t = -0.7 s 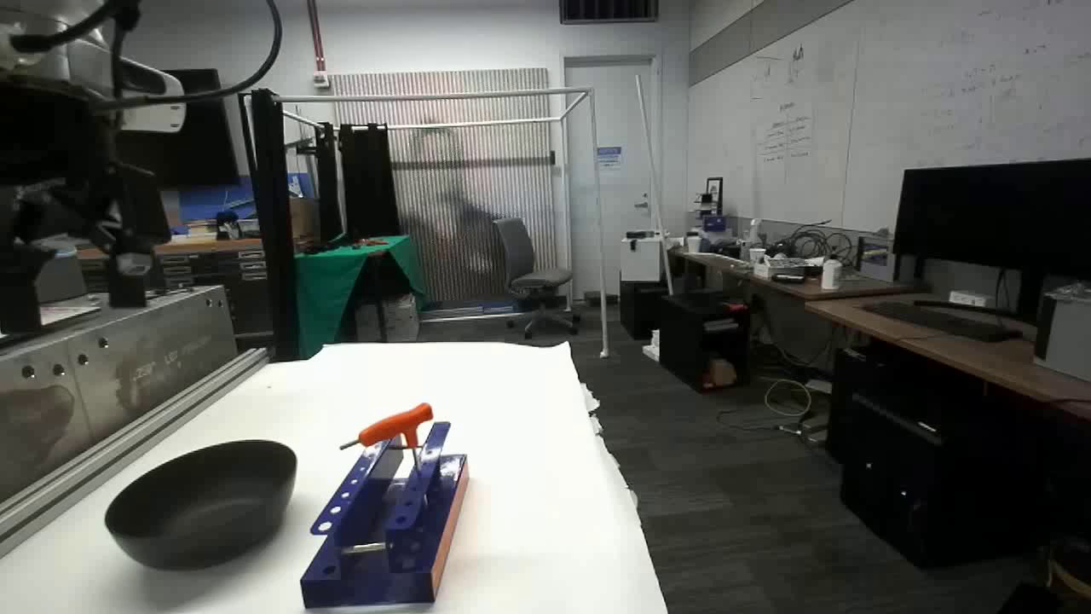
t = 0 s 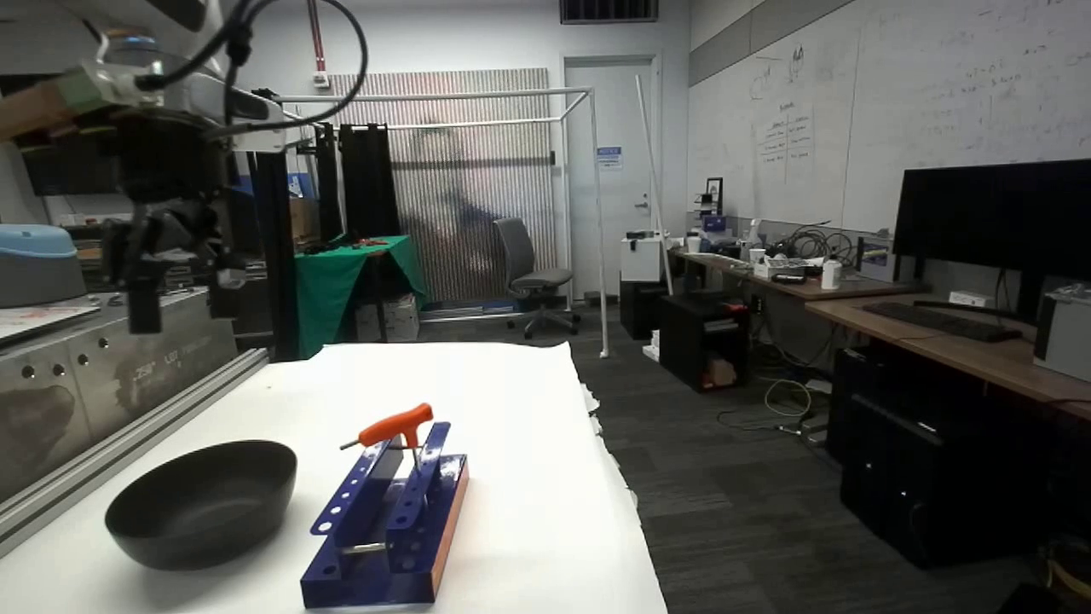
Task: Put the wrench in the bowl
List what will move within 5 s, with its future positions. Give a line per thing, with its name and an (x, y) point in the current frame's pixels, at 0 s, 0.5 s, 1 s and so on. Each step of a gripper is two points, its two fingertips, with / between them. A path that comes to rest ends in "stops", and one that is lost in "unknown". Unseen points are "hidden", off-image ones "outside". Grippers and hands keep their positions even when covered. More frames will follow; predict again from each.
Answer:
orange T-handle hex wrench: (401, 437) (401, 437) (401, 437) (401, 437) (400, 438) (393, 426) (349, 396) (259, 368) (195, 398) (188, 461) (148, 533)
gripper: (227, 318)/(153, 332) (371, 334)/(320, 334) (435, 378)/(388, 369) (449, 423)/(404, 411) (425, 452)/(401, 442) (407, 455)/(398, 451) (373, 381)/(364, 379) (249, 307)/(236, 305) (206, 420)/(189, 414) (194, 486)/(177, 479) (223, 481)/(168, 459)

